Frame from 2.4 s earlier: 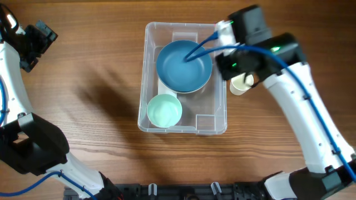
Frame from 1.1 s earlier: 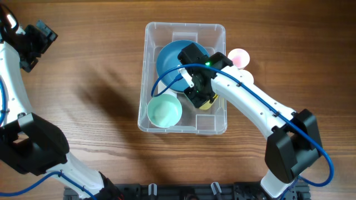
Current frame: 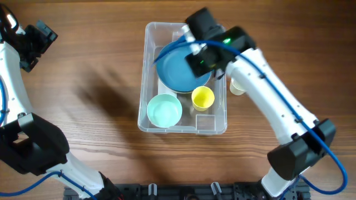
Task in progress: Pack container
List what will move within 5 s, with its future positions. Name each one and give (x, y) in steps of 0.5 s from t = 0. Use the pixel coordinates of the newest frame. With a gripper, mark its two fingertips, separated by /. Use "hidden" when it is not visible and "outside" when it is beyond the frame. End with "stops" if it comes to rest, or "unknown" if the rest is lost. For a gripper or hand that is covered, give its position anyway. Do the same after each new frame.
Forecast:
pink cup: hidden hidden (237, 61) (234, 63) (233, 63) (233, 63) (232, 63) (232, 61) (236, 50) (248, 26) (211, 73)
robot's right gripper: (196, 65)/(210, 58) (271, 40)/(285, 42) (247, 54)/(257, 55) (244, 53)/(253, 54) (245, 52)/(255, 51) (242, 58)/(251, 57) (239, 57)/(247, 57) (240, 58)/(243, 58) (245, 53)/(245, 53) (259, 22)/(259, 22) (225, 68)/(225, 68)

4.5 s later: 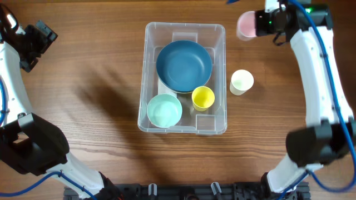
pink cup: (248, 26) (211, 73) (207, 85) (204, 94) stops
cream cup: (241, 82) (241, 82) (241, 82) (241, 82) (241, 82) (241, 82) (241, 82) (240, 82) (239, 82) (251, 55) (215, 63)
robot's right gripper: (259, 22)/(259, 22) (225, 68)/(225, 68) (216, 84)/(217, 84) (216, 86)/(216, 86) (209, 80)/(219, 75) (254, 71)/(266, 72) (254, 86)/(265, 87) (245, 83)/(255, 85) (250, 84)/(251, 85) (264, 62)/(264, 62) (226, 60)/(226, 60)

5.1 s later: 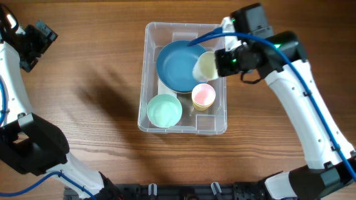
cream cup: (206, 67) (204, 82) (204, 92) stops
robot's right gripper: (219, 64)/(219, 64) (219, 83)/(219, 83) (219, 83)/(220, 83) (209, 66)/(237, 63) (256, 46)/(291, 48) (255, 45)/(290, 46) (279, 58)/(328, 44) (253, 89)/(291, 79) (247, 103)/(280, 95) (242, 108)/(272, 101) (241, 109)/(271, 102)

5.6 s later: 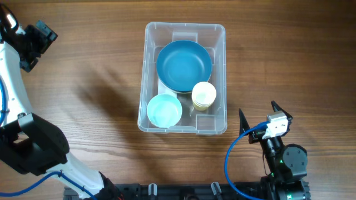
robot's left gripper: (37, 59)/(56, 37) (37, 59)/(56, 37) (20, 45)/(44, 21) (4, 110)/(46, 88) (39, 117)/(73, 107) (69, 100)/(98, 97) (78, 101)/(105, 98) (85, 104)/(110, 100) (87, 107)/(115, 104) stops

